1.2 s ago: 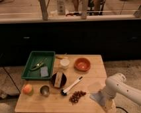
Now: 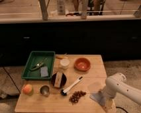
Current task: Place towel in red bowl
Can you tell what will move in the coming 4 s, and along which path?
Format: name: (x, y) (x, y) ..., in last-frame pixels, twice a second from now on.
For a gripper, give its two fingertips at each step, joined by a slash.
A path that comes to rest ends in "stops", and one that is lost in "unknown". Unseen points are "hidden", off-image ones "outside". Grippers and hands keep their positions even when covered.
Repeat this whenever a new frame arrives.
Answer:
grey-blue towel: (101, 98) (99, 97) (101, 99) (99, 96) (98, 93) (96, 89) (94, 86) (92, 82) (91, 80)
robot gripper: (100, 92)/(106, 108) (101, 97)/(103, 101) (102, 100)/(103, 102) (101, 96)/(102, 98) (99, 93)/(100, 95) (98, 89)/(99, 91) (97, 85)/(97, 87) (95, 82)/(96, 84) (94, 80)/(95, 82)

